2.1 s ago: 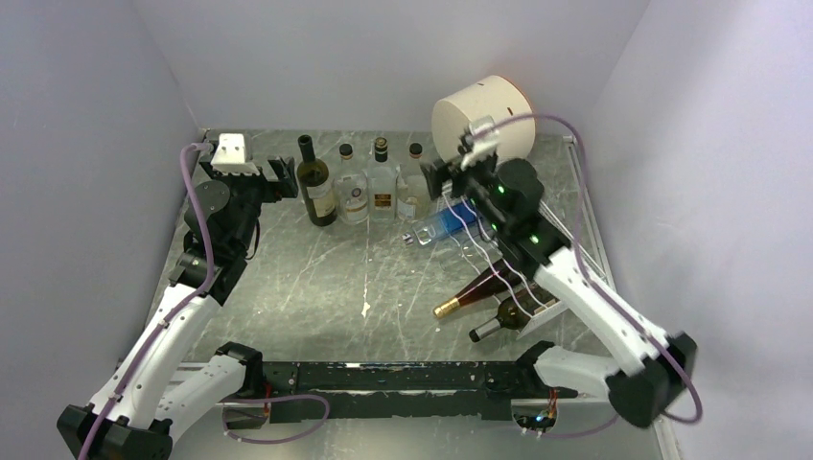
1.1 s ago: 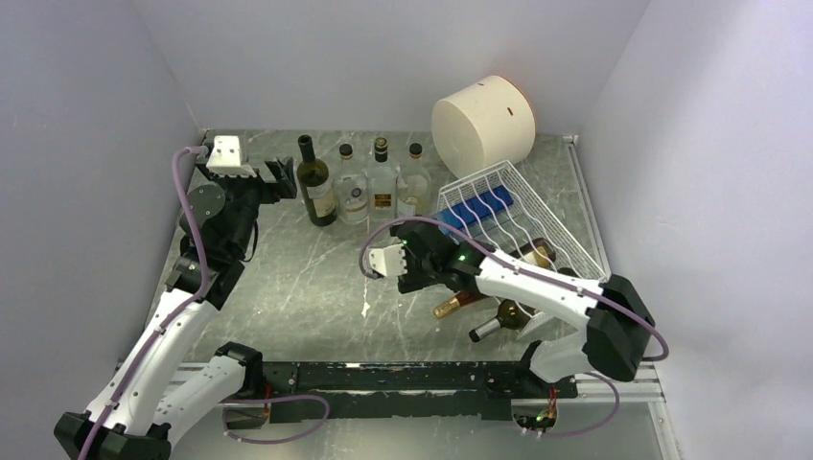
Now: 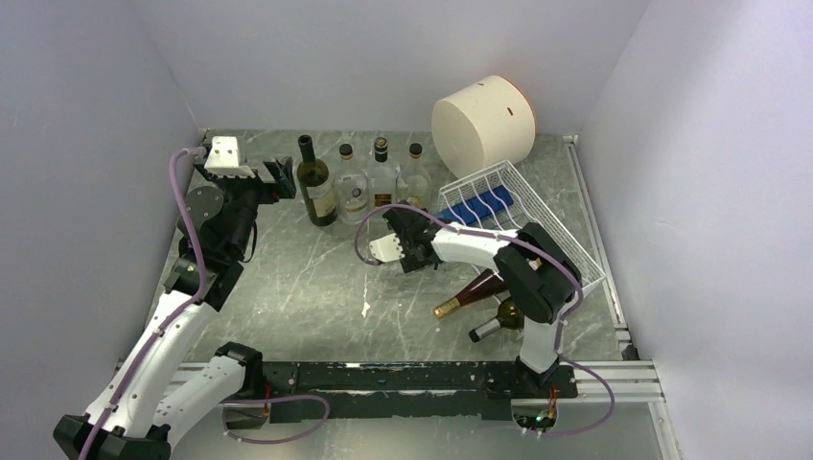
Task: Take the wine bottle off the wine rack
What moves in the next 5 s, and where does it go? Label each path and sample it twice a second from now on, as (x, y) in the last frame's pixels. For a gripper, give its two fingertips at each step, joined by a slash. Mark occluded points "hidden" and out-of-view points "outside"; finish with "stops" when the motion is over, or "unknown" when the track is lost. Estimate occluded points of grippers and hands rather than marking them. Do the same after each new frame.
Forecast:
blue square bottle: (462, 216) (459, 217) (451, 221) (418, 241) (388, 264) (352, 269) (325, 233) (309, 211) stops
robot's left gripper: (247, 156)/(290, 156) (247, 156)/(290, 156) (248, 156)/(290, 156) (248, 156)/(290, 156) (228, 156)/(271, 153) (222, 156)/(265, 152) (220, 157)/(262, 151) (207, 158)/(250, 149) stops
robot's right gripper: (432, 246)/(422, 219) (430, 242)/(422, 219) (417, 252)/(410, 228) (384, 268)/(379, 243) (348, 282)/(347, 256) (319, 244)/(335, 221) (299, 205)/(321, 190) (286, 183)/(309, 170) (287, 183)/(309, 170) (279, 185)/(310, 165) (313, 197)/(348, 170)

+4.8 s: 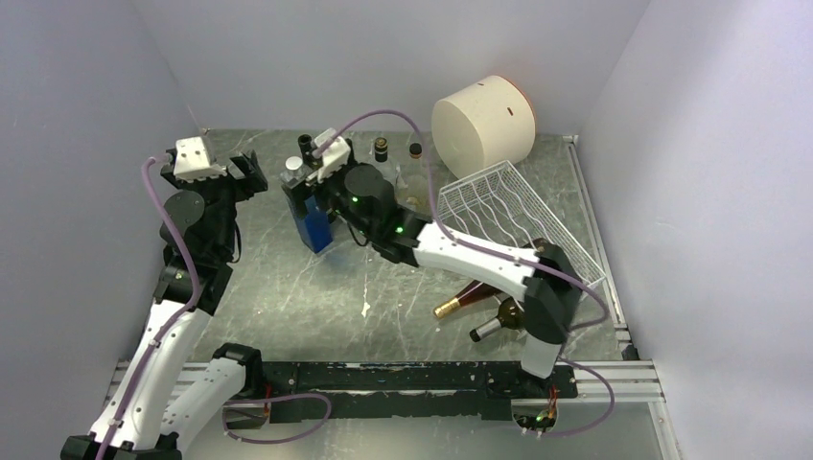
clear glass bottle: (481, 248) (481, 248) (481, 248) (481, 248) (481, 248) (481, 248) (479, 249) (452, 263) (408, 272) (375, 270) (352, 238)
robot's right gripper: (285, 184)/(320, 159) (366, 227)/(400, 199) (431, 290)/(447, 251) (462, 299)/(461, 261) (453, 275)/(450, 243) (457, 271)/(453, 243) (451, 265)/(449, 251) (427, 273)/(425, 263) (379, 279)/(378, 268) (346, 269)/(350, 257) (327, 213)/(335, 204)

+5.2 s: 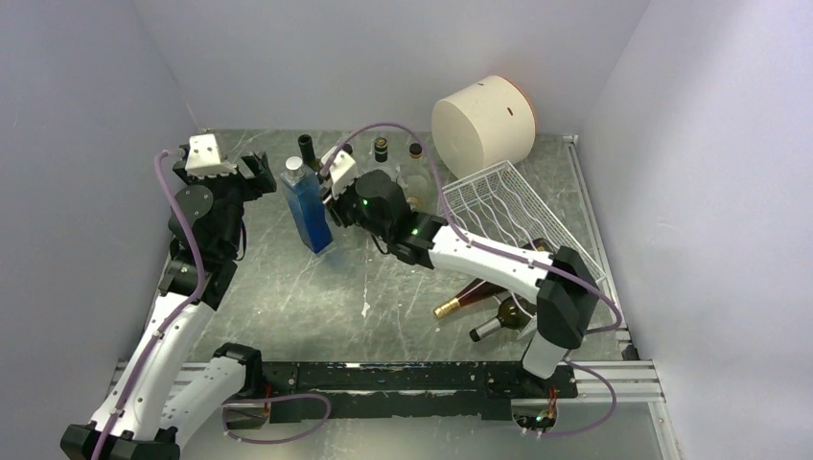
red wine bottle with gold foil: (500, 276) (500, 276) (500, 276) (500, 276) (500, 276) (500, 276) (500, 276) (500, 276) (499, 276) (488, 280) (452, 288)
robot's right gripper: (321, 197)/(330, 189) (324, 188)/(333, 180) (321, 189)/(330, 181) (313, 190)/(335, 172) (364, 231)/(388, 194) (454, 306)/(456, 266) (460, 315)/(451, 282) (466, 314)/(456, 289) (468, 307)/(461, 292) (455, 304)/(450, 292) (403, 313)/(400, 300)

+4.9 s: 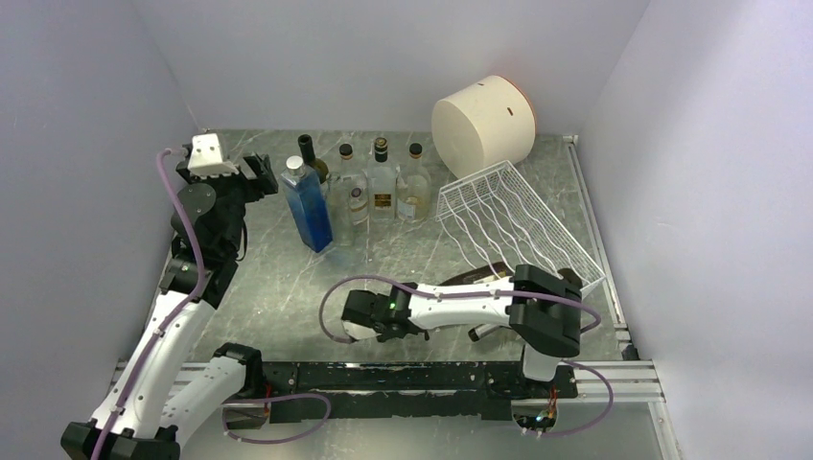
red wine bottle with gold foil: (461, 287) (410, 292) (384, 259) (367, 226) (369, 214) (371, 209) stops
robot's right gripper: (412, 312)/(408, 300) (358, 306)/(356, 292) (349, 243)/(354, 229) (346, 200)/(354, 189) (351, 185)/(361, 176) (357, 180)/(367, 171) (348, 178)/(373, 155) (385, 189)/(415, 154) (443, 294)/(448, 252) (482, 337)/(470, 301) (490, 335)/(474, 302)

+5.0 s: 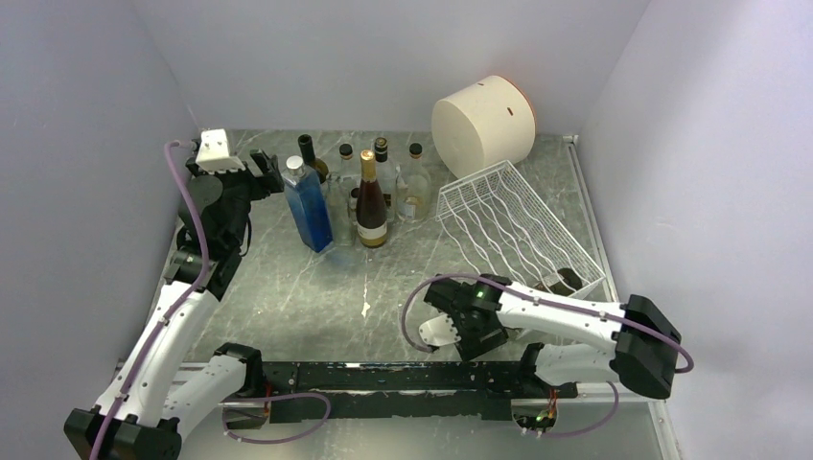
dark green wine bottle with silver neck: (530, 302) (530, 302) (527, 303) (503, 304) (446, 294) (403, 270) (394, 238) (402, 217) (403, 210) stops
robot's left gripper: (235, 159)/(273, 154) (233, 159)/(272, 154) (233, 159)/(271, 154) (233, 159)/(272, 154) (233, 159)/(272, 154) (233, 159)/(272, 154) (233, 159)/(272, 154) (233, 159)/(272, 154) (233, 159)/(272, 154) (224, 159)/(263, 152) (217, 133)/(259, 127)
robot's right gripper: (491, 335)/(474, 303) (494, 334)/(478, 310) (487, 335)/(481, 326) (455, 335)/(449, 325) (395, 325)/(391, 314) (370, 265)/(374, 253) (378, 216)/(385, 208) (395, 185)/(403, 179) (391, 179)/(401, 173) (384, 176)/(418, 158) (473, 151)/(520, 152)

